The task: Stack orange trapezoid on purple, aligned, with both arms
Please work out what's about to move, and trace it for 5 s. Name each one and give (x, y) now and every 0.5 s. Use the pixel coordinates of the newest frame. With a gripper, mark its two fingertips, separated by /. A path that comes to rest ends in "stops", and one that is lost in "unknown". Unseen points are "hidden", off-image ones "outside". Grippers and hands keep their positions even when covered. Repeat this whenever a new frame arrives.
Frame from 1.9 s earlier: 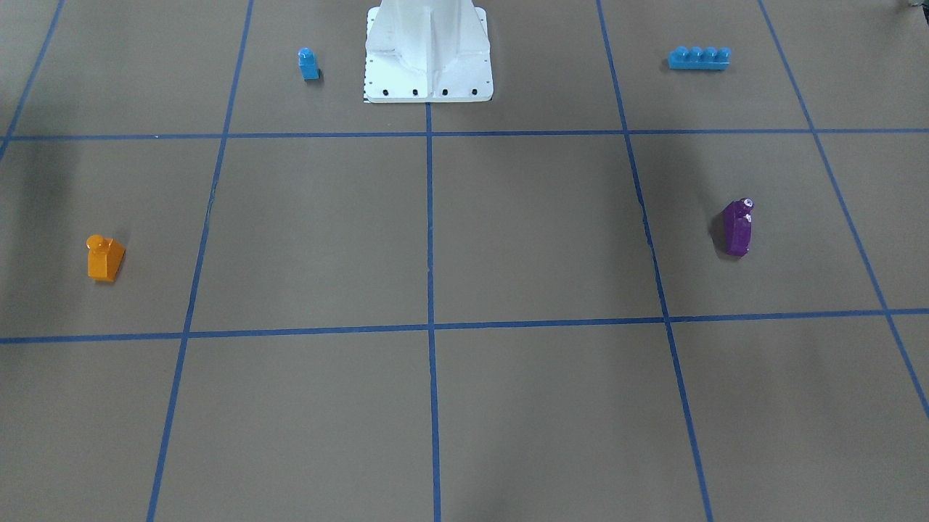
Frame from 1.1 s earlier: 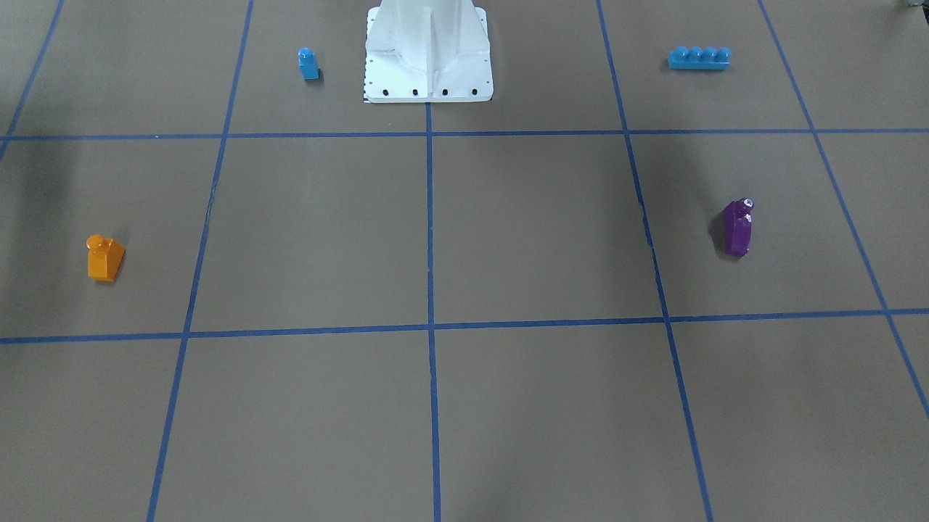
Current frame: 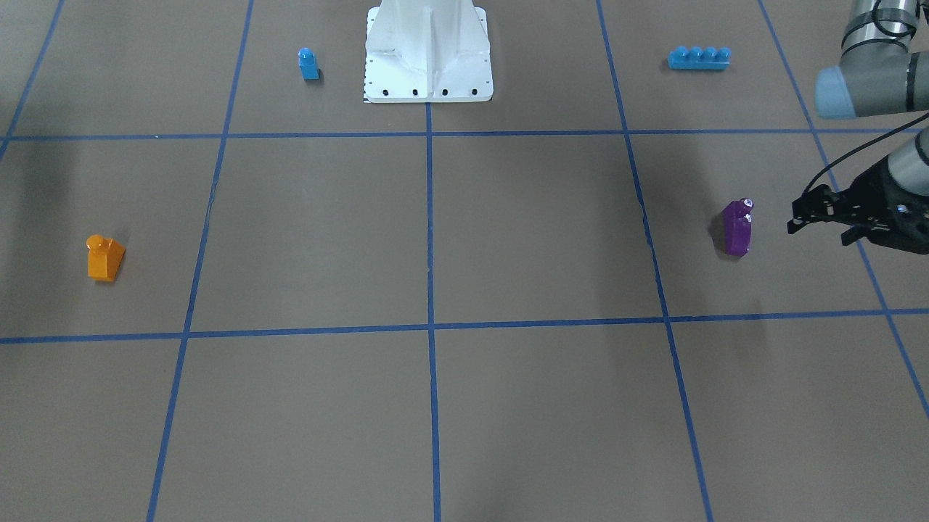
purple block: (737, 228) (738, 228) (740, 229) (731, 231) (677, 237) (546, 239) (487, 243) (444, 248) (429, 251) stops
robot's left gripper: (844, 242)/(793, 230) (769, 246)/(721, 233) (768, 238)/(722, 227) (747, 226)/(730, 223) (685, 235)/(668, 232) (541, 232)/(522, 228) (452, 247)/(432, 245) (436, 245)/(418, 245) (438, 247)/(419, 246) (439, 248)/(421, 248) (445, 248)/(414, 247)

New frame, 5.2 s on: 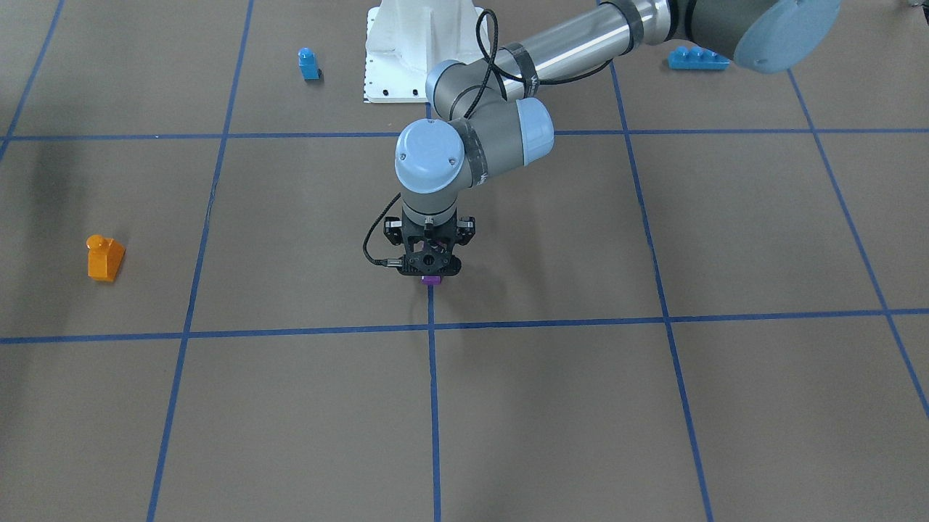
orange trapezoid block: (105, 258) (105, 258) (105, 258) (106, 258) (113, 257) (120, 257) (178, 254) (277, 249) (377, 244) (417, 237) (427, 232)
robot's left gripper: (451, 248)/(406, 247) (456, 255)/(404, 254) (458, 258)/(406, 257) (458, 257)/(405, 257) (457, 256)/(404, 255) (457, 256)/(404, 254) (459, 255)/(405, 254) (544, 255)/(490, 253) (642, 251)/(589, 249) (657, 248)/(605, 246) (656, 247)/(604, 245)
robot's right gripper: outside (51, 249)/outside (98, 259)/(43, 257) (117, 258)/(64, 257) (130, 264)/(82, 262) (137, 265)/(119, 264) (165, 265)/(147, 266) (270, 269)/(250, 271) (392, 250)/(372, 253) (430, 241)/(410, 244) (438, 239)/(419, 241)

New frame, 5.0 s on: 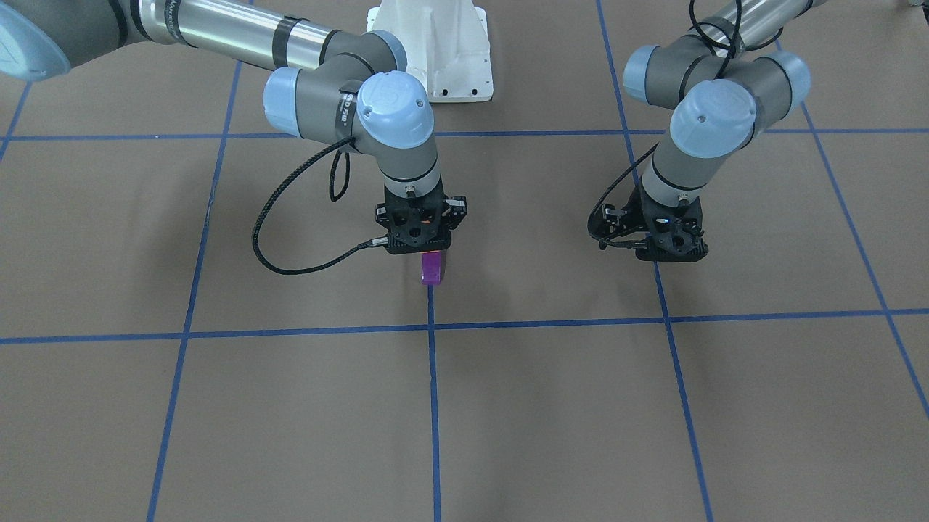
robot's left gripper: (656, 247)/(604, 245) (656, 247)/(604, 245) (656, 247)/(604, 245) (655, 246)/(603, 244) (654, 246)/(602, 244) (653, 246)/(601, 244) (651, 246)/(599, 244) (654, 243)/(601, 241) (698, 234)/(644, 229) (825, 233)/(766, 222) outside/(873, 201)
robot's right gripper: (439, 239)/(419, 241) (442, 236)/(423, 238) (441, 240)/(422, 242) (439, 244)/(420, 246) (438, 245)/(419, 247) (438, 245)/(419, 247) (450, 243)/(408, 247) (441, 240)/(387, 244) (296, 245)/(237, 250) (96, 263)/(27, 271) outside

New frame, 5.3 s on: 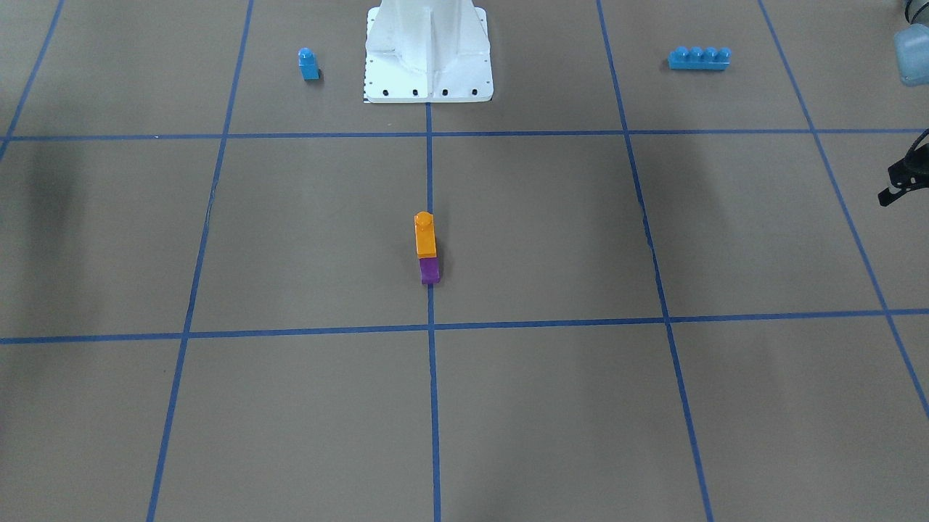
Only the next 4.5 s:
robot's left gripper: outside/(884, 202) outside/(898, 208) outside/(900, 207) outside/(918, 198) outside outside stops

